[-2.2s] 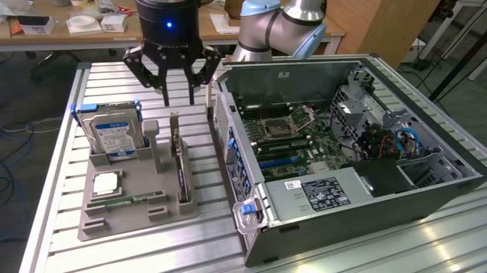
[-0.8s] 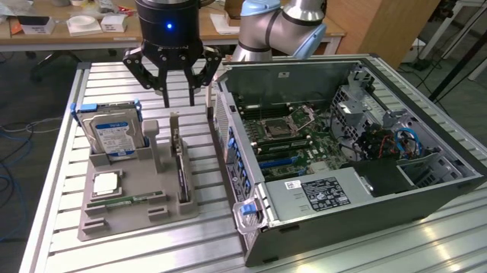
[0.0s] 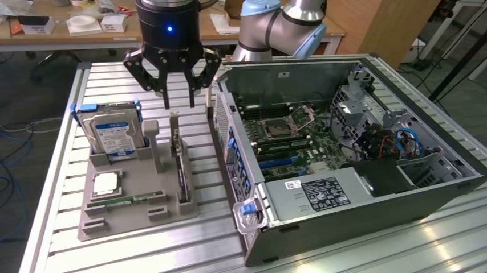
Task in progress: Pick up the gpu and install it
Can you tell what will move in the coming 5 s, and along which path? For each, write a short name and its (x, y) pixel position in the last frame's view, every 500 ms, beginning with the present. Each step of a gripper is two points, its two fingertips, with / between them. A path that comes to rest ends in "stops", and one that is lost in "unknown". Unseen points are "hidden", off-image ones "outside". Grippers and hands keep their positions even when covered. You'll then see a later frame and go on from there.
gripper: (191, 105)/(169, 107) (191, 107)/(169, 108) (191, 108)/(169, 109) (191, 109)/(169, 111) (191, 111)/(169, 112) (191, 112)/(169, 113) (191, 113)/(170, 115) (191, 114)/(170, 116) (191, 116)/(170, 117) stops

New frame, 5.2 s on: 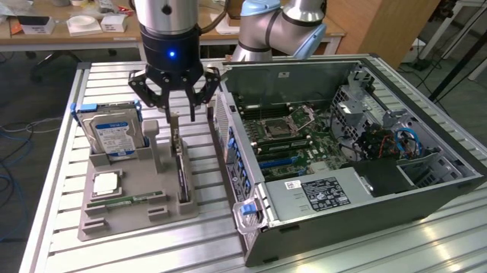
gripper: (191, 119)/(170, 121) (192, 121)/(170, 122) (192, 122)/(171, 123) (192, 124)/(171, 125) (192, 125)/(171, 127) (192, 127)/(171, 128) (192, 128)/(172, 130) stops

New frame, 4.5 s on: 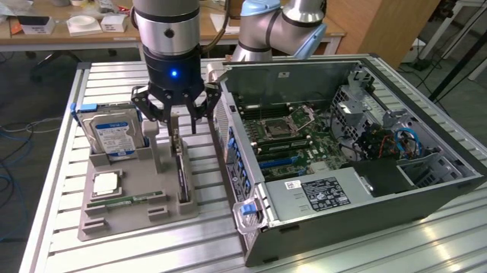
gripper: (193, 132)/(172, 133) (193, 132)/(172, 134) (193, 133)/(172, 134) (193, 133)/(172, 134) (193, 133)/(172, 134) (193, 134)/(172, 136) (193, 138)/(173, 140) (193, 142)/(173, 144) (193, 147)/(173, 149) (193, 152)/(173, 154) (193, 156)/(173, 158)

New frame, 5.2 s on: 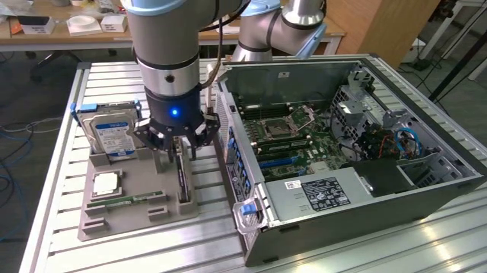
gripper: (193, 158)/(173, 160) (192, 163)/(172, 165) (192, 166)/(172, 168) (190, 169)/(170, 171) stops

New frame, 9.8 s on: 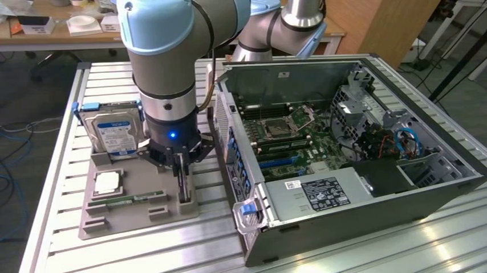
graphics card: (181, 162) (181, 162) (181, 161) (180, 161) (180, 158) (179, 153) (179, 149) (178, 143) (177, 138) (177, 132) (176, 126)
gripper: (186, 172)/(177, 173) (186, 172)/(177, 173) (186, 172)/(177, 173) (185, 171)/(177, 172) (185, 168)/(176, 169) (185, 163)/(176, 164) (184, 158)/(175, 159) (184, 153)/(174, 153) (183, 147)/(174, 148) (183, 142)/(173, 143) (182, 136)/(172, 136)

